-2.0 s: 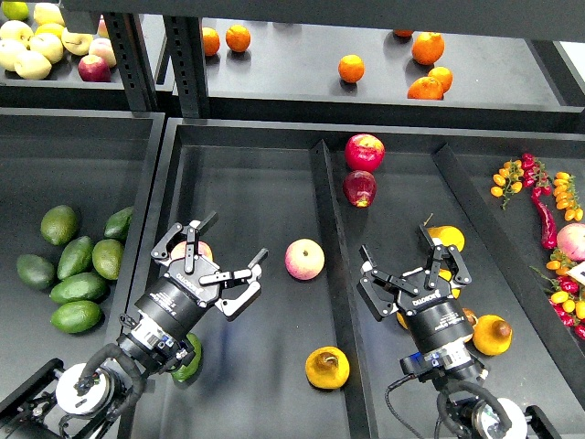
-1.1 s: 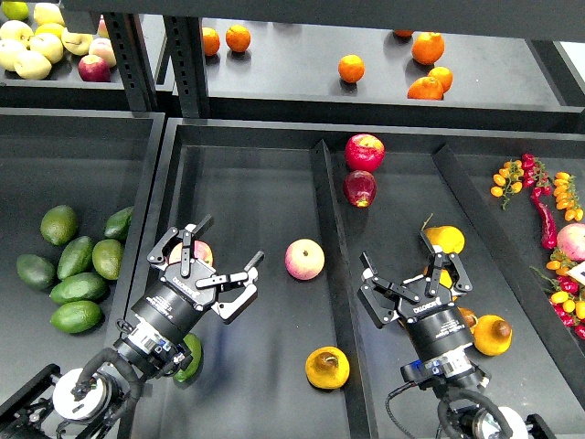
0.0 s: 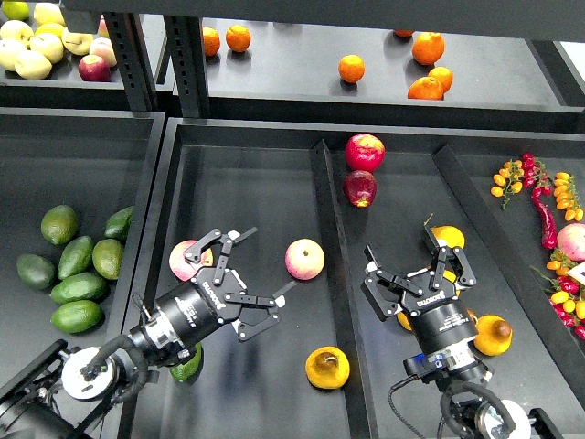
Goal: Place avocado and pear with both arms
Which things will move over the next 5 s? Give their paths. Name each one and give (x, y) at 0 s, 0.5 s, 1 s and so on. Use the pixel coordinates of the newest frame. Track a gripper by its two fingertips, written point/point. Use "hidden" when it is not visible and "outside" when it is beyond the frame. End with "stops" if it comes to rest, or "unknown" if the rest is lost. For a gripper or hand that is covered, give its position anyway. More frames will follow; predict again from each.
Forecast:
robot's left gripper: (259, 236)/(293, 285) (259, 252)/(249, 307) (262, 245)/(227, 285) (242, 330)/(190, 343) (234, 357)/(181, 361) (237, 337)/(186, 339) (220, 341)/(170, 342) (223, 350)/(174, 351) (219, 350)/(170, 352) (215, 354)/(166, 355) (205, 347)/(157, 349)
robot's right gripper: (418, 239)/(368, 254) (441, 195)/(389, 208) (454, 178)/(401, 188) (460, 176)/(409, 183) stops

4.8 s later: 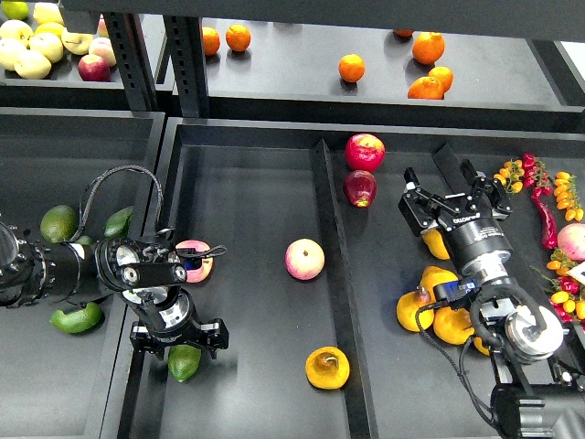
bright green avocado: (185, 358) (185, 358) (185, 358) (193, 361) (216, 356) (218, 309) (183, 248) (128, 221) (97, 224) (96, 246) (98, 257)
robot's left gripper: (209, 348)/(160, 349) (199, 340)/(153, 343) (199, 342)/(157, 347) (193, 349)/(171, 352) (206, 353)/(201, 354) (228, 316)/(223, 318) (186, 245)/(181, 248) (115, 204)/(110, 208) (88, 220)/(81, 226) (98, 244)/(85, 255) (103, 239)/(70, 264)
robot's right gripper: (457, 175)/(407, 182) (457, 175)/(406, 182) (456, 175)/(406, 181) (456, 173)/(406, 179) (456, 173)/(406, 179) (456, 173)/(406, 179) (448, 172)/(398, 181) (458, 140)/(405, 149) (469, 123)/(414, 131) stops

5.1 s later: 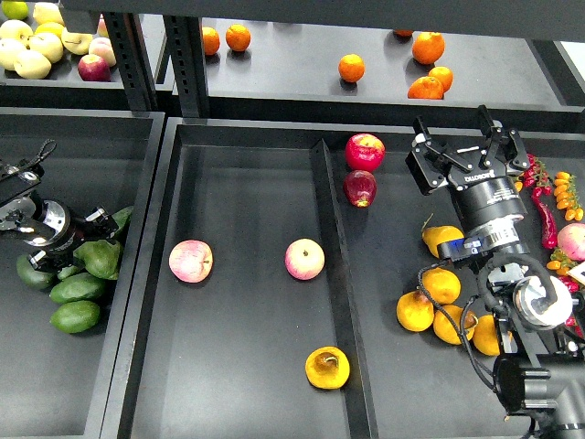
bright green avocado: (98, 257) (101, 275) (99, 296) (97, 317) (96, 324) stops
green avocado: (76, 316) (76, 316) (74, 324) (46, 335) (34, 338) (36, 337) (37, 337) (37, 337) (37, 337) (37, 337) hidden
robot's left gripper: (105, 236)/(70, 263) (116, 188)/(86, 225) (208, 107)/(214, 161) (209, 71)/(247, 113) (186, 96)/(228, 133) (199, 99)/(240, 139) (200, 104)/(240, 144) (200, 104)/(241, 144) (204, 108)/(244, 148) (204, 111)/(244, 152) (203, 114)/(243, 155)
robot's right gripper: (470, 121)/(416, 130) (472, 122)/(417, 130) (467, 139)/(413, 148) (449, 165)/(397, 178) (403, 199)/(366, 240) (349, 289)/(338, 346) (363, 326)/(361, 381) (352, 352)/(354, 406) (341, 350)/(341, 397) (337, 354)/(335, 389) (333, 360)/(332, 381)

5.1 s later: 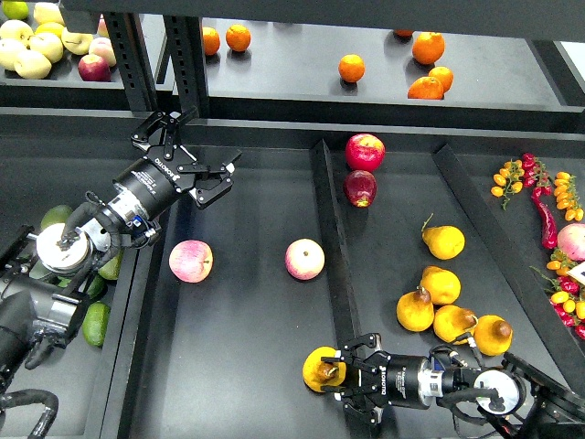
yellow pear: (324, 370) (321, 333) (338, 316) (371, 336) (403, 355) (417, 363) stops
robot's left gripper: (203, 115)/(243, 155) (203, 117)/(242, 156) (203, 125)/(241, 164) (204, 128)/(242, 168) (205, 134)/(243, 174) (205, 137)/(243, 176) (204, 144)/(242, 183) (201, 155)/(240, 194) (197, 155)/(238, 192) (194, 160)/(235, 197) (192, 170)/(233, 206)
robot's right gripper: (332, 363)/(332, 377) (327, 355)/(326, 366) (357, 290)/(354, 301) (417, 343)/(414, 355) (433, 352)/(427, 371) (440, 339)/(428, 377) (449, 240)/(422, 286) (442, 162)/(399, 199) (423, 134)/(375, 164) (392, 149)/(347, 175) (391, 180)/(347, 204)

